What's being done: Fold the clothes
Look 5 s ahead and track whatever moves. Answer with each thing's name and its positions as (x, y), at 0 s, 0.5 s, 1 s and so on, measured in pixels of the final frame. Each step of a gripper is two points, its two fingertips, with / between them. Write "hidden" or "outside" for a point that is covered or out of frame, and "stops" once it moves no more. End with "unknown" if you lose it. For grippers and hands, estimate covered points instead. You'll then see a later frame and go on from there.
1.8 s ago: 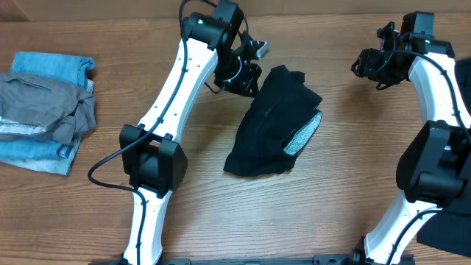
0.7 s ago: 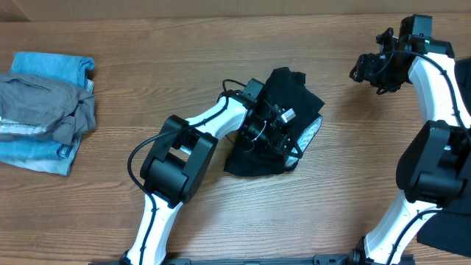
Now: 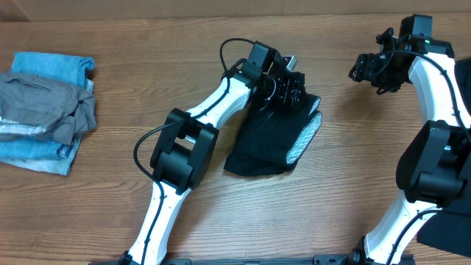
black folded shorts: (275, 127) (275, 127) (275, 127) (283, 132) (289, 136) (291, 139) (201, 83) (69, 87) (45, 93) (42, 96) (43, 99)
robot's left gripper: (290, 97)/(308, 99) (235, 86)/(265, 85) (236, 106)/(263, 108) (262, 118)/(283, 123) (279, 129)/(281, 129) (276, 127)/(287, 127) (202, 72)/(203, 72) (19, 88)/(19, 87) (14, 93)/(15, 91) outside (32, 93)/(32, 93)
robot's right gripper: (350, 75)/(372, 82) (352, 78)/(366, 82) (300, 101)/(300, 101) (297, 113)/(297, 113) (297, 113)/(297, 113) (296, 113)/(297, 113) (332, 53)/(351, 53) (331, 69)/(350, 71) (318, 86)/(337, 86) stops

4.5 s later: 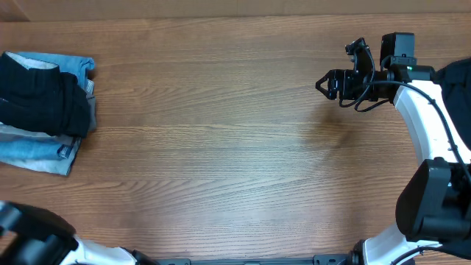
robot's left gripper: outside (32, 93)/(32, 93) (38, 91)/(38, 90) outside (4, 88)/(4, 88) (81, 40)/(81, 40) (50, 76)/(50, 76) (78, 93)/(80, 89) (142, 22)/(156, 10) (173, 24)/(195, 12) (149, 23)/(177, 9)
robot's right gripper: (317, 87)/(338, 87) (317, 88)/(339, 88) (318, 89)/(340, 89) (318, 90)/(339, 91) (316, 94)/(339, 94) (317, 99)/(339, 100) (317, 100)/(341, 100) (317, 100)/(341, 100) (361, 91)/(389, 100) stops

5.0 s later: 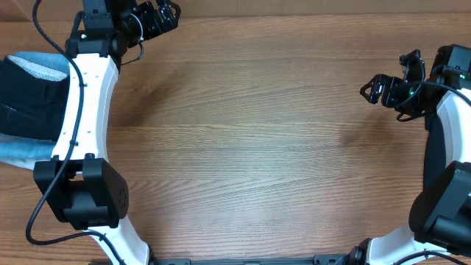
robot's left gripper: (149, 23)/(177, 9) (148, 24)/(177, 9) (148, 24)/(177, 9) (148, 24)/(177, 10) (148, 24)/(177, 10) (149, 27)/(177, 12) (149, 27)/(177, 12) (111, 29)/(151, 17) (148, 162)/(180, 156) (133, 153)/(166, 148) (127, 157)/(165, 156)
robot's right gripper: (361, 92)/(390, 101) (326, 107)/(369, 80) (332, 180)/(376, 147) (316, 162)/(360, 136) (321, 155)/(364, 139) (319, 159)/(358, 144) stops

